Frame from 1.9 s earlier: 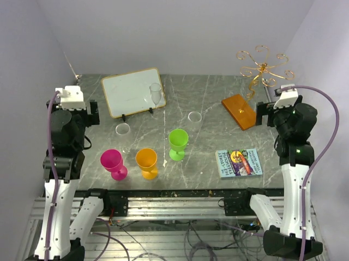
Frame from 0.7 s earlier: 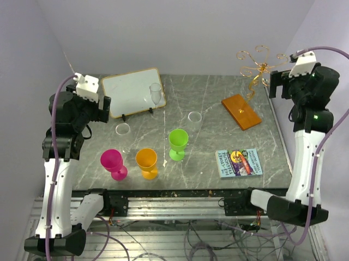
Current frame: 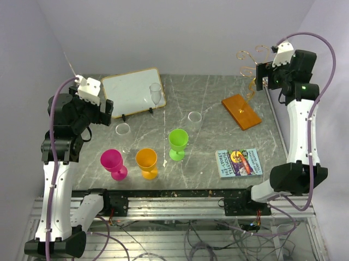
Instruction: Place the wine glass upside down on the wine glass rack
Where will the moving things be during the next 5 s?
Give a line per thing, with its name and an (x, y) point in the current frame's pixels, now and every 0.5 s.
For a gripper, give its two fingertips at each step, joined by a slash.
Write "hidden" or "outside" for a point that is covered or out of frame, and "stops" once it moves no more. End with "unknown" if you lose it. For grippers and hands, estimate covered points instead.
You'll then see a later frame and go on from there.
gold wire glass rack with wooden base: (251, 96) (251, 96) (250, 96) (240, 101) (230, 105) stops
robot's left gripper: (91, 98)/(113, 107) (92, 100)/(114, 108) (96, 104)/(116, 113) (98, 107)/(117, 116) (99, 109)/(119, 119) (101, 115)/(119, 124) (102, 121)/(120, 129) (106, 122)/(120, 129) (112, 123)/(121, 127) (120, 125)/(123, 127) (121, 125)/(122, 126)
robot's right gripper: (256, 81)/(277, 76) (254, 83)/(271, 79) (256, 81)/(268, 78) (245, 85)/(256, 81) (236, 92)/(246, 88) (234, 93)/(245, 89) (231, 94)/(243, 89) (230, 93)/(245, 87) (240, 88)/(259, 82) (243, 88)/(263, 82) (243, 90)/(263, 84)

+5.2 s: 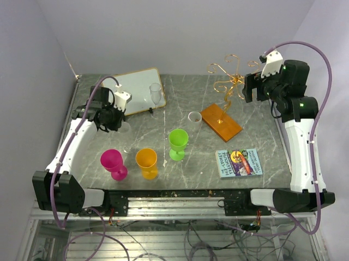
clear wine glass: (125, 136) (125, 127) (132, 95) (145, 69) (152, 61) (153, 62) (153, 65) (161, 70) (175, 79) (200, 97) (218, 113)
robot's left gripper: (121, 125)/(122, 126) (120, 117)/(120, 118) (120, 91)/(120, 91) (133, 60)/(133, 61) (136, 54)/(136, 54) (137, 54)/(137, 54) (138, 58)/(138, 58) (134, 61)/(141, 64) (114, 55)/(133, 64) (103, 71)/(125, 83) (100, 76)/(122, 88)
robot's right gripper: (243, 91)/(263, 85) (246, 90)/(266, 84) (244, 84)/(261, 76) (205, 73)/(214, 66) (175, 75)/(183, 70) (174, 73)/(179, 70) (176, 71)/(177, 70) (184, 69)/(185, 69) (201, 71)/(201, 70) (230, 79)/(231, 78) (240, 93)/(241, 92)

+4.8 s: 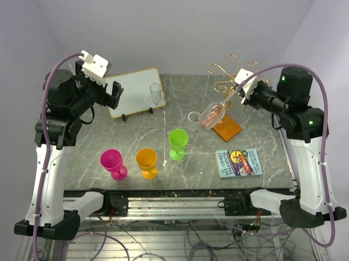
clear wine glass: (216, 112) (222, 115) (221, 109) (217, 106) (216, 107) (214, 108) (212, 110) (215, 112) (216, 110) (217, 110) (217, 105)
robot's left gripper: (101, 75)/(123, 88) (100, 76)/(122, 89) (101, 76)/(122, 89) (102, 76)/(123, 90) (102, 77)/(123, 91) (102, 78)/(122, 92) (102, 78)/(122, 93) (102, 79)/(123, 93) (102, 79)/(122, 94) (103, 80)/(123, 95) (106, 85)/(125, 99)
robot's right gripper: (240, 90)/(241, 89) (240, 94)/(240, 93) (236, 86)/(237, 85) (231, 82)/(231, 81) (226, 81)/(226, 80) (222, 82)/(222, 81) (221, 85)/(221, 84) (228, 88)/(228, 87) (229, 89)/(230, 87) (231, 91)/(232, 87) (235, 97)/(237, 86)

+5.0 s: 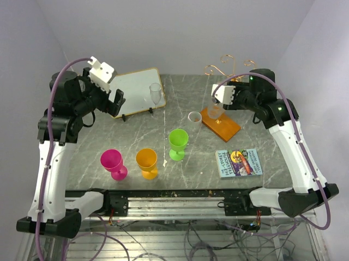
pink plastic wine glass: (114, 164) (114, 164) (114, 164) (114, 164) (113, 161) (110, 123) (135, 81) (150, 59) (157, 63) (160, 65) (177, 58)
robot's left gripper: (106, 85)/(125, 99) (105, 105)/(122, 118) (98, 139)/(109, 155) (104, 150)/(109, 158) (108, 152)/(108, 152) (101, 115)/(101, 115) (122, 74)/(122, 74) (133, 56)/(133, 56) (139, 61)/(139, 61) (140, 65)/(140, 65) (123, 64)/(138, 74)
robot's right gripper: (235, 98)/(237, 86) (240, 99)/(245, 84) (237, 104)/(244, 86) (237, 106)/(244, 88) (238, 106)/(246, 87) (235, 100)/(248, 80) (215, 79)/(225, 66) (183, 77)/(188, 69) (178, 64)/(182, 60) (181, 60)/(181, 60) (197, 55)/(198, 55)

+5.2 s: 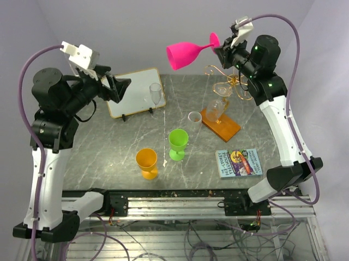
pink plastic wine glass: (189, 53) (206, 46) (209, 52) (208, 58) (210, 64) (212, 72) (213, 72) (214, 71) (213, 69) (211, 69) (210, 72)
robot's left gripper: (111, 68)/(130, 79) (104, 76)/(125, 89) (103, 78)/(124, 91) (103, 79)/(124, 92) (104, 80)/(125, 94) (105, 81)/(126, 95) (106, 82)/(126, 96) (106, 83)/(127, 97) (106, 83)/(126, 98) stops
robot's right gripper: (215, 49)/(215, 48) (233, 41)/(234, 41) (233, 48)/(234, 48) (232, 54)/(232, 54) (231, 60)/(232, 60) (234, 65)/(234, 65) (235, 62)/(236, 61) (234, 60)/(234, 60) (232, 57)/(233, 56) (230, 56)/(230, 56) (227, 59)/(227, 58)

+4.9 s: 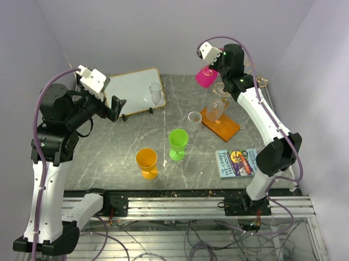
pink plastic wine glass: (210, 72) (210, 74) (212, 76) (214, 77) (216, 75) stops
robot's left gripper: (105, 85)/(126, 100) (105, 85)/(125, 100) (105, 86)/(125, 101) (105, 86)/(125, 101) (104, 86)/(125, 102) (104, 87)/(125, 102) (104, 88)/(124, 104) (109, 99)/(127, 114) (126, 127)/(135, 143) (137, 139)/(143, 154) (147, 146)/(149, 156)
robot's right gripper: (227, 59)/(227, 58) (225, 59)/(226, 58) (222, 61)/(223, 59) (220, 62)/(221, 59) (217, 64)/(219, 60) (213, 64)/(216, 60) (209, 61)/(213, 56) (207, 57)/(216, 49) (232, 58)/(255, 41) (236, 66)/(258, 49) (239, 69)/(260, 53)

